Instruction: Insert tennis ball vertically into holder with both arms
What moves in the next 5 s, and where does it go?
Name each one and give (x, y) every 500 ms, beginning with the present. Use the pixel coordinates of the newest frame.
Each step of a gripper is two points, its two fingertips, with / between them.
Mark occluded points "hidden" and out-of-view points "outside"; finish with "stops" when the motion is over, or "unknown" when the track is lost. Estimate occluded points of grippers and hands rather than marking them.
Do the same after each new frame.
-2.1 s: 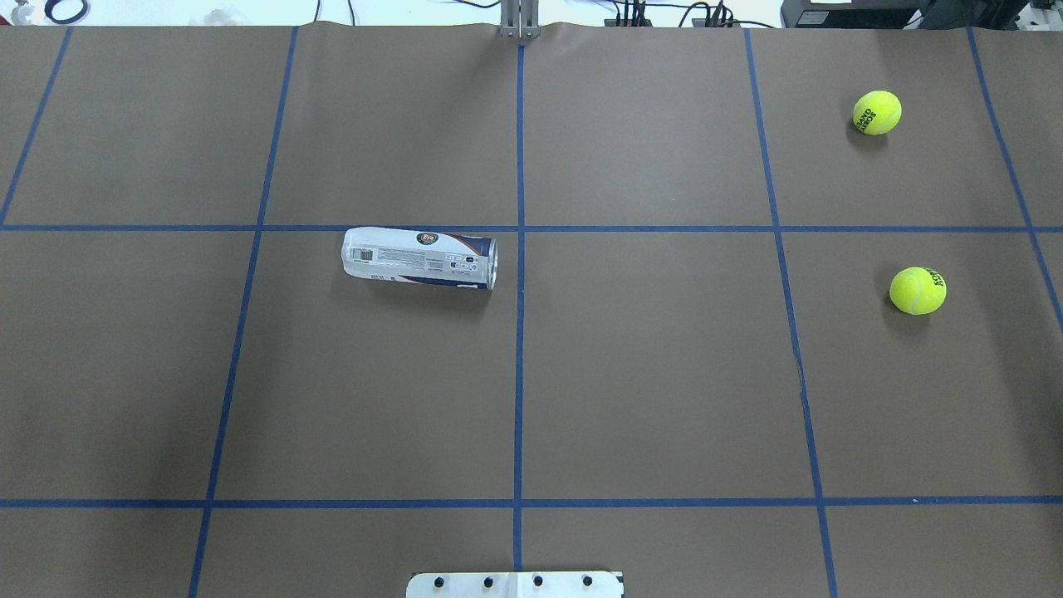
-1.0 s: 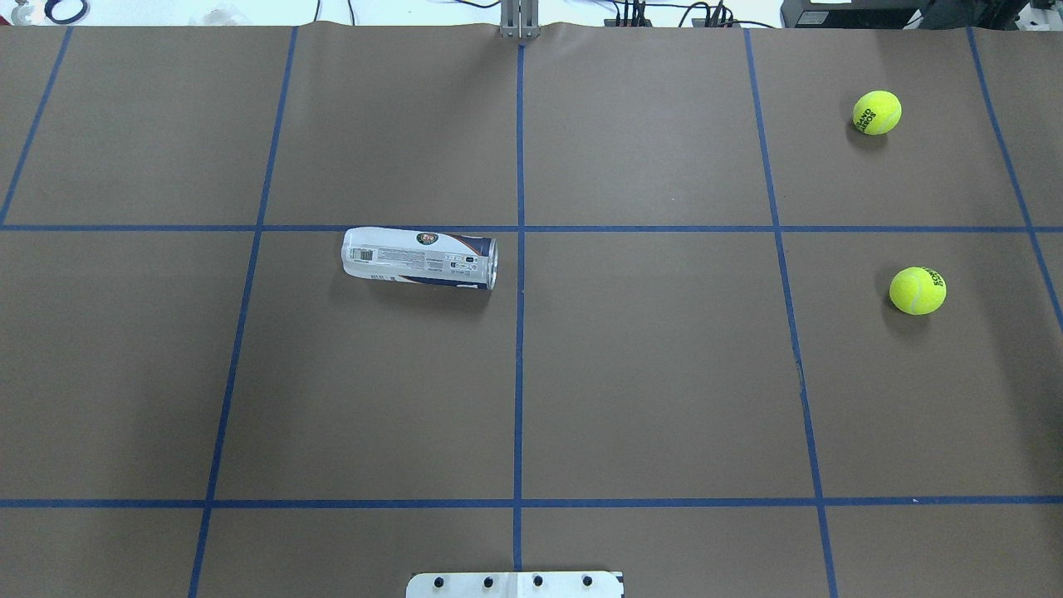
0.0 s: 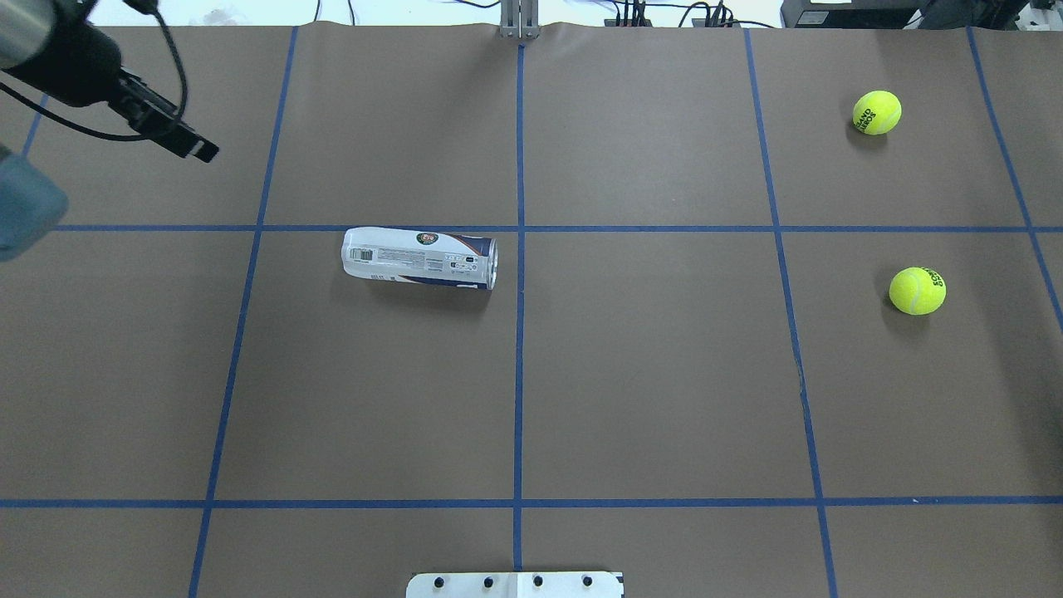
robot's left gripper: (184, 116)/(221, 157) (384, 158)/(410, 216) (460, 177)/(469, 240) (489, 208)/(486, 268) (497, 223)/(494, 282) (506, 229)/(502, 287) (503, 229)/(498, 286) (499, 228)/(495, 286) (497, 232)/(493, 289) (495, 238)/(491, 295) (495, 246)/(491, 302)

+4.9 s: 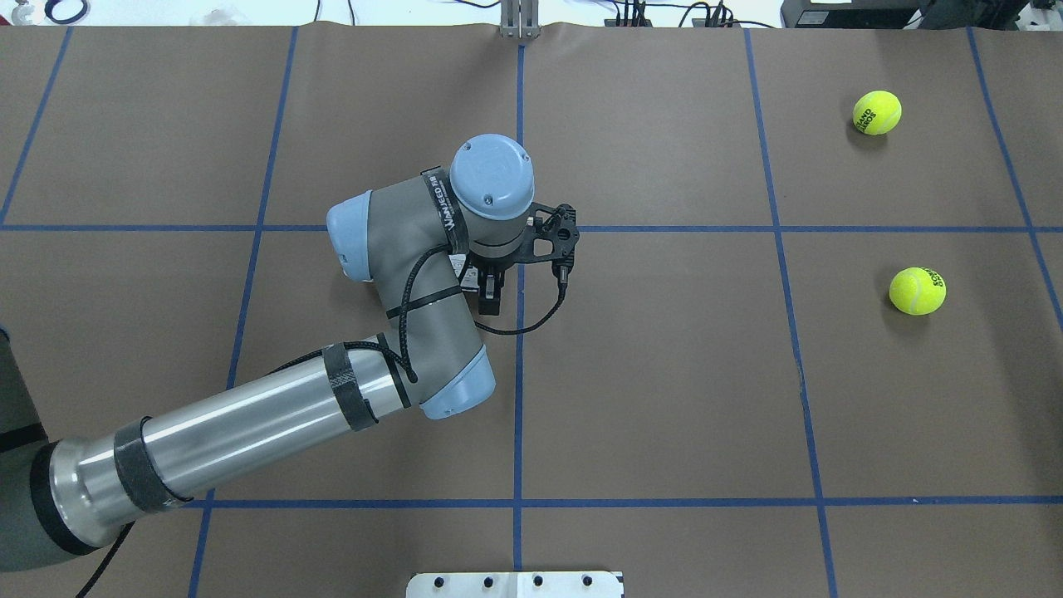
clear tennis ball can: (420, 262) (421, 265) (435, 261) (482, 246) (535, 206) (519, 162) (496, 168) (494, 201) (495, 222) (495, 228) (494, 236)
robot's left gripper: (495, 245)/(490, 302) (495, 251)/(492, 304) (506, 249)/(503, 297) (553, 213)/(560, 266) (587, 141)/(614, 194) (529, 80)/(566, 130) (486, 91)/(525, 136) (482, 133)/(518, 175) (486, 159)/(522, 200) (484, 165)/(521, 205) (480, 175)/(517, 215)

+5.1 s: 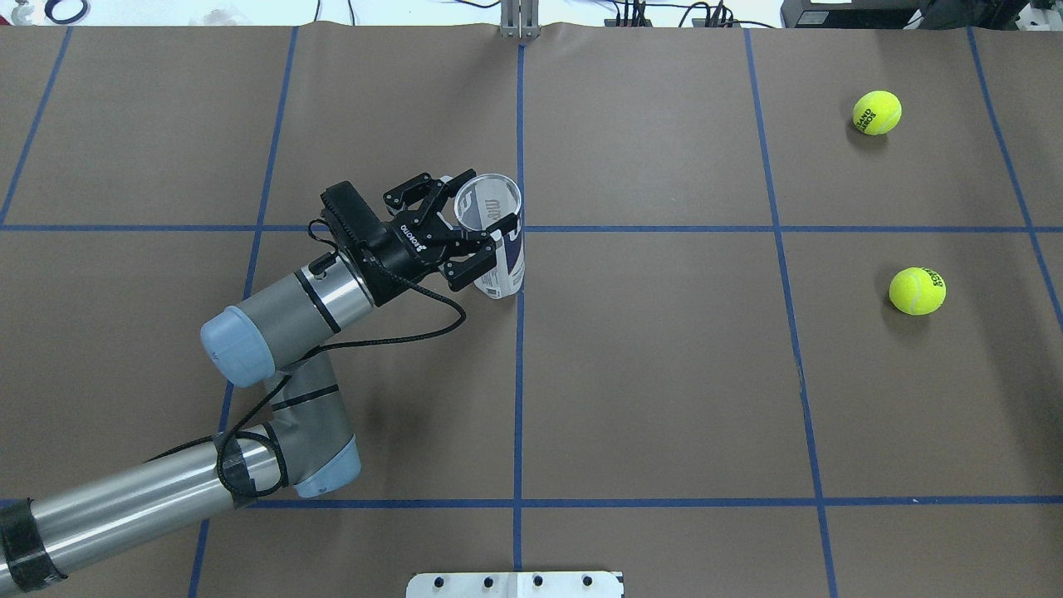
robot's left gripper: (479, 176)/(516, 215) (477, 178)/(513, 217) (470, 175)/(513, 221) (477, 164)/(521, 212) (427, 141)/(473, 192) (362, 166)/(403, 219) (371, 213)/(410, 256) (397, 263)/(433, 307) (425, 276)/(461, 319) (434, 273)/(472, 315) (435, 274)/(473, 315)
robot's right gripper: outside outside outside outside outside outside outside outside outside (1008, 208)/outside (891, 239)/(954, 250)

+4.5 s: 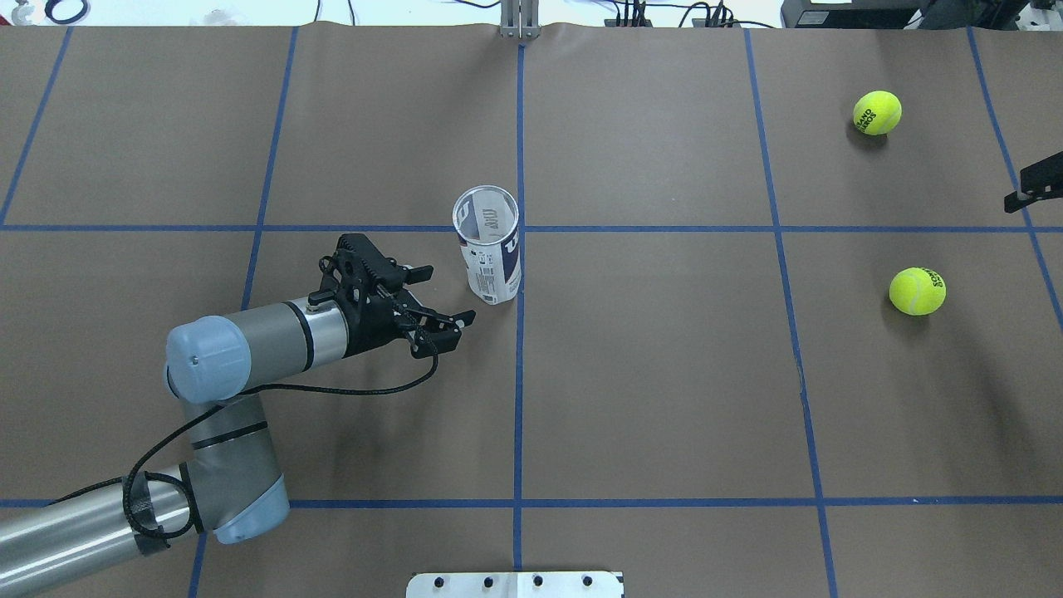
yellow tennis ball: (917, 291) (917, 291) (917, 291) (917, 291) (917, 291) (917, 291) (916, 290) (913, 289) (907, 271) (891, 217) (868, 183)
robot's left gripper: (434, 273)/(472, 315) (435, 274)/(473, 315) (433, 276)/(471, 317) (432, 276)/(471, 317) (430, 277)/(468, 318) (427, 278)/(465, 319) (425, 279)/(463, 320) (425, 280)/(462, 320) (428, 279)/(466, 320) (447, 271)/(486, 312) (457, 257)/(499, 296)
robot's right gripper: (1007, 208)/outside (890, 239)/(953, 251) (888, 265)/(951, 269) (908, 274)/(970, 267) (905, 275)/(966, 266) (892, 288)/(951, 279) (891, 295)/(949, 287) (889, 295)/(937, 288) (884, 271)/(925, 265) (869, 216)/(911, 212) (843, 182)/(885, 180)

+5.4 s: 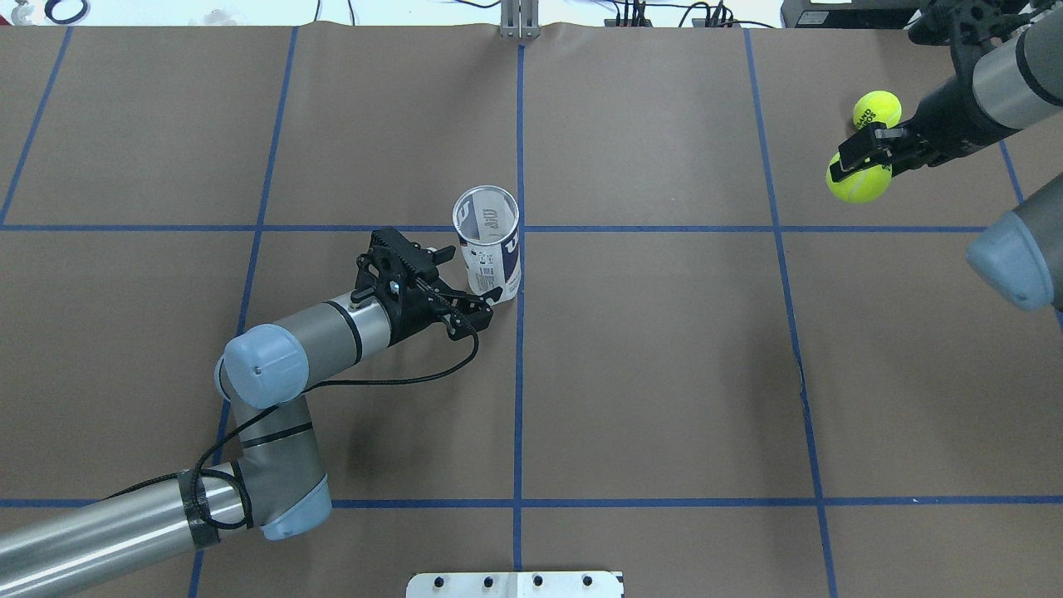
yellow tennis ball: (859, 176) (857, 176) (857, 176) (857, 176) (850, 170) (831, 164) (762, 155) (668, 158) (570, 162) (501, 160) (496, 177)
robot's left gripper: (457, 253)/(499, 291) (465, 262)/(509, 300) (477, 257)/(522, 294) (475, 252)/(520, 289) (478, 251)/(523, 287) (488, 243)/(535, 278) stops
robot's right gripper: (835, 176)/(877, 174) (833, 176)/(876, 174) (833, 176)/(875, 174) (831, 174)/(874, 172) (824, 167)/(866, 165) (814, 165)/(856, 164) (735, 148)/(779, 154) (644, 141)/(692, 154) (532, 152)/(585, 165) (470, 152)/(526, 164) (466, 168)/(522, 179)

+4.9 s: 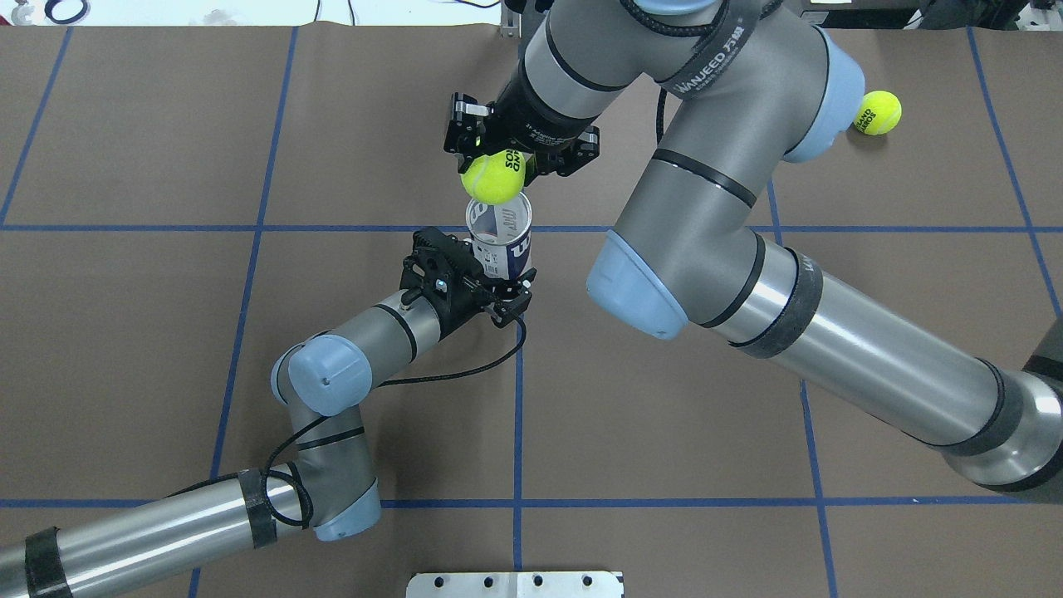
yellow tennis ball: (495, 176) (502, 183) (502, 200) (499, 205) (498, 206) (498, 206) (497, 206) (497, 206) (498, 216) (499, 232) (500, 241)
robot's right gripper: (466, 167)/(521, 178) (477, 179)/(531, 189) (474, 195)/(528, 204) (465, 191)/(541, 204) (463, 186)/(539, 202) (463, 183)/(538, 200) (487, 177)/(521, 185) (505, 176)/(505, 176) (503, 184)/(503, 184) (501, 197)/(501, 197) (501, 195)/(501, 195)

